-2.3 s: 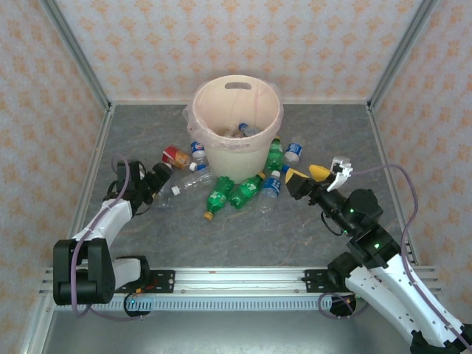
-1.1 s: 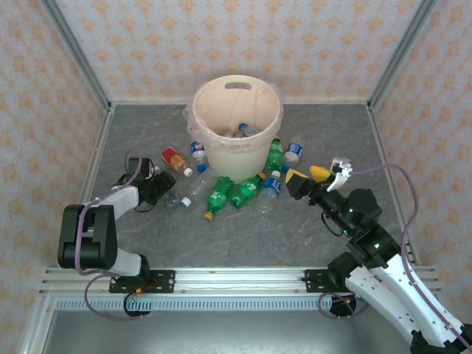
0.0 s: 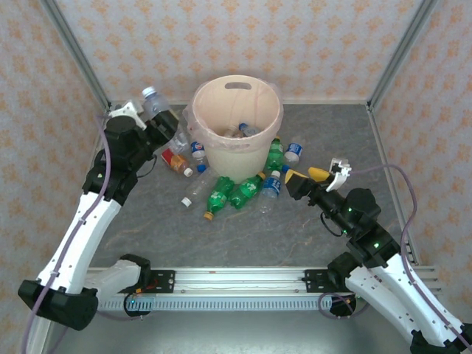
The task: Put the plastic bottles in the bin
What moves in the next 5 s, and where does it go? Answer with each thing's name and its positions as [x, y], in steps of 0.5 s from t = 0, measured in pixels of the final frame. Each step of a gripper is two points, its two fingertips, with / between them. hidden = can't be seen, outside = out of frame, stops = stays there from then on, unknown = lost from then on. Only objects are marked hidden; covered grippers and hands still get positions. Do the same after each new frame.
clear bluish bottle with white cap: [165, 121] [196, 124] [226, 126] [245, 127] [247, 126] stops
clear unlabelled bottle with white cap: [200, 187] [200, 187] [200, 187] [200, 188] [201, 188] [201, 188] [202, 189] [202, 190] [197, 196] [191, 203] [190, 205]
robot's left gripper: [162, 123]/[172, 115] [196, 92]/[211, 88] [201, 88]/[225, 84] [185, 102]/[214, 97] [168, 158]/[195, 153] [176, 190]/[197, 186] [188, 184]/[209, 183] [192, 185]/[207, 185] [182, 199]/[197, 196] [179, 198]/[198, 193] [177, 196]/[198, 194]

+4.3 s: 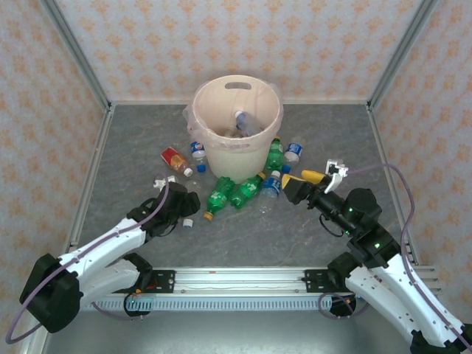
clear unlabelled bottle with white cap: [191, 202] [190, 204] [190, 206] [185, 183] [180, 147] [201, 111] [219, 102] [234, 117] [237, 123] stops
robot's left gripper: [175, 204]/[194, 198] [176, 194]/[197, 190] [177, 200]/[196, 199] [179, 194]/[194, 193] [170, 139]/[186, 136] [180, 90]/[195, 85] [211, 85]/[227, 83] [202, 82]/[232, 81] [211, 129]/[240, 130] [201, 177]/[226, 180] [199, 186]/[224, 187]
robot's right gripper: [284, 175]/[301, 172] [285, 178]/[302, 174] [286, 180]/[303, 177] [286, 181]/[303, 177] [285, 179]/[301, 176] [285, 175]/[300, 173] [283, 172]/[299, 171] [281, 169]/[298, 172] [277, 177]/[295, 184] [272, 190]/[290, 198] [264, 192]/[281, 200]

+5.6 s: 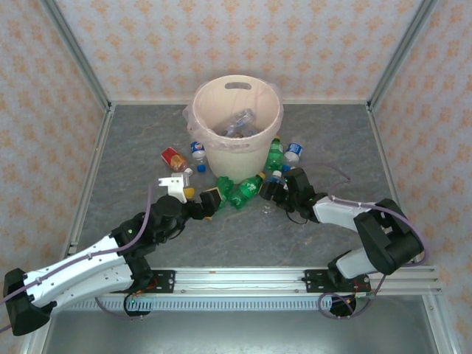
blue-label water bottle with white cap: [272, 192] [272, 193] [273, 194] [274, 189] [287, 170] [296, 131] [272, 95] [252, 121] [240, 132] stops
robot's left gripper: [194, 189]/[217, 189] [189, 189]/[213, 189] [188, 190]/[212, 189] [184, 191]/[207, 190] [179, 186]/[203, 185] [175, 183]/[199, 181] [176, 186]/[200, 185] [174, 189]/[199, 187] [174, 192]/[199, 190] [188, 203]/[213, 203] [199, 212]/[216, 212]
robot's right gripper: [262, 191]/[276, 198] [271, 180]/[284, 187] [269, 188]/[286, 196] [265, 191]/[277, 198] [280, 172]/[291, 179] [294, 127]/[309, 132] [261, 98]/[278, 99] [242, 91]/[270, 91] [256, 104]/[283, 105] [273, 148]/[296, 148] [278, 173]/[298, 172]

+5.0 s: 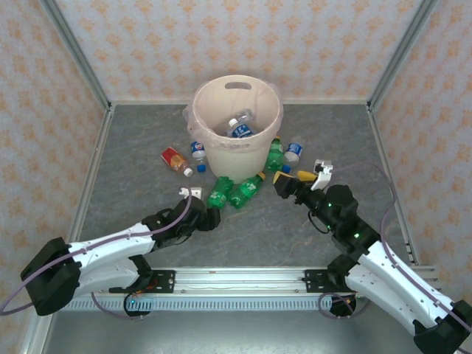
green bottle with yellow cap: [218, 197] [218, 197] [217, 195] [208, 186] [181, 169] [175, 136] [196, 107] [215, 102] [232, 113] [249, 124] [256, 128]
robot's left gripper: [199, 212]/[217, 212] [202, 217]/[216, 218] [206, 216]/[213, 217] [202, 211]/[208, 211] [181, 196]/[186, 195] [177, 169]/[183, 168] [186, 138]/[193, 137] [220, 119]/[228, 119] [222, 117]/[247, 118] [194, 118]/[227, 116] [141, 148]/[168, 135]
robot's right gripper: [278, 173]/[298, 172] [279, 173]/[299, 173] [279, 174]/[300, 174] [281, 173]/[302, 172] [282, 167]/[303, 166] [282, 165]/[303, 164] [280, 166]/[300, 164] [283, 168]/[302, 165] [286, 171]/[305, 168] [285, 172]/[304, 169] [279, 180]/[296, 178]

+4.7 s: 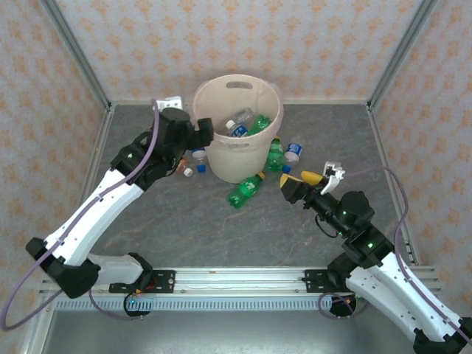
red and gold label bottle: [176, 161] [176, 161] [176, 161] [176, 161] [173, 161] [169, 154] [165, 141] [165, 113] [182, 117] [198, 121] [213, 125]
robot's left gripper: [173, 127]/[204, 122] [140, 156]/[162, 141] [153, 165]/[171, 150] [160, 164]/[176, 150] [165, 169]/[180, 157] [168, 166]/[178, 157] [157, 146]/[168, 137] [159, 111]/[172, 104] [198, 95]/[216, 93] [196, 94]/[226, 91] [192, 111]/[223, 110]
robot's right gripper: [283, 175]/[301, 173] [278, 181]/[294, 179] [275, 186]/[291, 183] [275, 187]/[291, 183] [275, 187]/[292, 183] [276, 185]/[293, 182] [277, 182]/[293, 181] [277, 180]/[292, 180] [279, 180]/[294, 179] stops

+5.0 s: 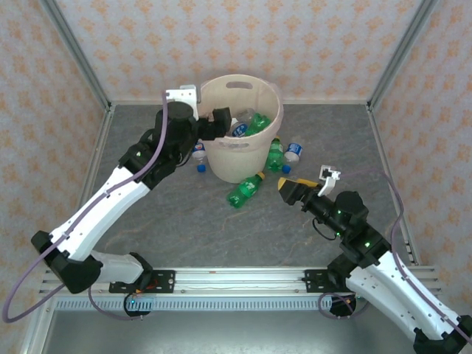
Pepsi bottle with blue cap: [293, 153] [293, 153] [293, 153] [293, 153] [294, 153] [299, 156] [303, 140] [279, 115] [239, 105] [225, 123] [229, 125]
robot's left gripper: [192, 110]/[223, 109] [190, 153]/[218, 153] [180, 178]/[204, 177] [173, 183]/[195, 182] [168, 187]/[190, 186] [165, 184]/[188, 183] [162, 182]/[187, 179] [161, 179]/[185, 176] [155, 177]/[179, 173] stops
robot's right gripper: [280, 179]/[297, 181] [285, 173]/[305, 179] [294, 152]/[316, 163] [292, 142]/[310, 152] [289, 151]/[305, 160] [293, 156]/[305, 162] [301, 136]/[314, 143] [265, 98]/[279, 103] [235, 89]/[257, 95] [237, 88]/[264, 96] [261, 113]/[286, 121]

